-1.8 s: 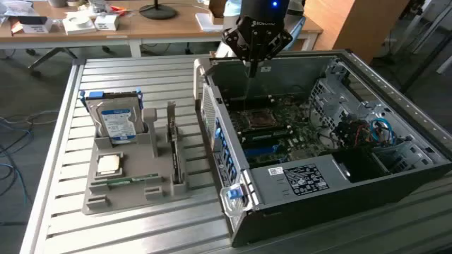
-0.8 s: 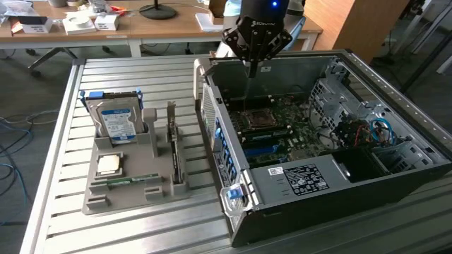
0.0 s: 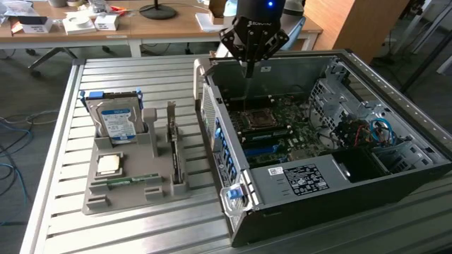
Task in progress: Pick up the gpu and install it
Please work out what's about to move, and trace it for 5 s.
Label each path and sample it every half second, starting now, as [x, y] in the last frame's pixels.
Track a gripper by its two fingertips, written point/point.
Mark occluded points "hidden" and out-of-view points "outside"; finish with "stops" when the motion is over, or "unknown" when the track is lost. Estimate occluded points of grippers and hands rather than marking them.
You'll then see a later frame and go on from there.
gripper: [247, 75]/[247, 75] [244, 75]/[244, 75] [242, 75]/[241, 75] [238, 76]/[238, 76] [235, 76]/[234, 76] [231, 76]/[231, 76] [227, 77]/[227, 77] [224, 77]/[223, 77] [220, 78]/[219, 78] [216, 78]/[215, 78] [211, 79]/[211, 79]

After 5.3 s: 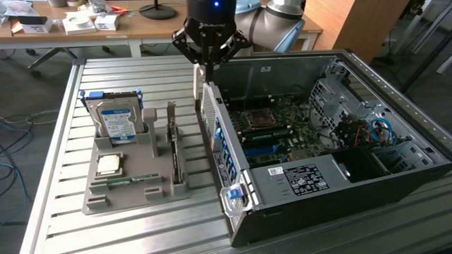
gripper: [208, 79]/[208, 79] [204, 80]/[204, 80] [200, 80]/[199, 80] [196, 81]/[195, 81] [192, 81]/[192, 81] [187, 82]/[187, 82] [182, 82]/[181, 82] [178, 83]/[177, 83] [175, 83]/[174, 83] stops

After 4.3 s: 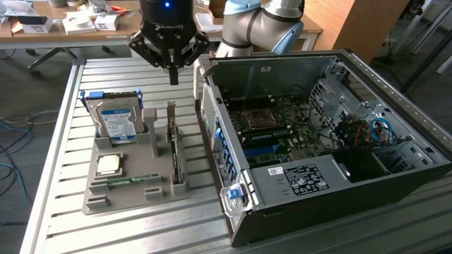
gripper: [175, 83]/[174, 83] [173, 83]/[172, 83] [172, 83]/[172, 83] [173, 85]/[172, 85] [173, 88]/[173, 88] [174, 91]/[174, 91] [174, 93]/[174, 94] [175, 97]/[175, 97] [176, 100]/[175, 100] stops

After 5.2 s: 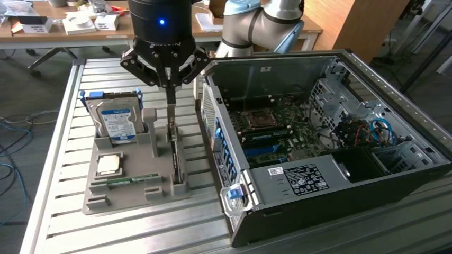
gripper: [172, 102]/[172, 102] [172, 102]/[172, 102] [172, 102]/[172, 102] [172, 102]/[172, 102] [179, 102]/[165, 103] [181, 101]/[162, 103] [181, 102]/[163, 104] [182, 106]/[163, 107] [182, 109]/[164, 110] [182, 111]/[164, 113] [182, 114]/[164, 116]

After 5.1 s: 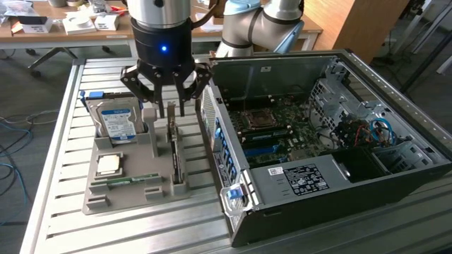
gripper: [182, 115]/[164, 116] [182, 117]/[165, 118] [182, 117]/[165, 119] [182, 118]/[165, 119] [182, 119]/[165, 120] [182, 120]/[165, 121] [182, 120]/[165, 121] [183, 123]/[166, 124] [183, 126]/[166, 127] [183, 129]/[166, 130] [183, 132]/[167, 133]

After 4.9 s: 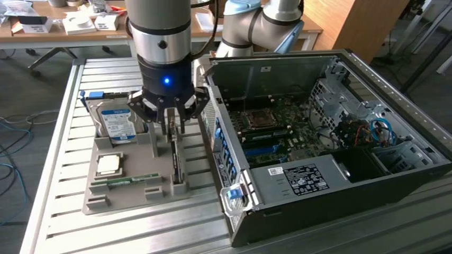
gripper: [183, 131]/[167, 133] [183, 133]/[167, 134] [183, 134]/[167, 135] [183, 136]/[168, 138] [184, 139]/[168, 141] [184, 139]/[168, 141] [184, 141]/[168, 143] [184, 143]/[169, 145] stops

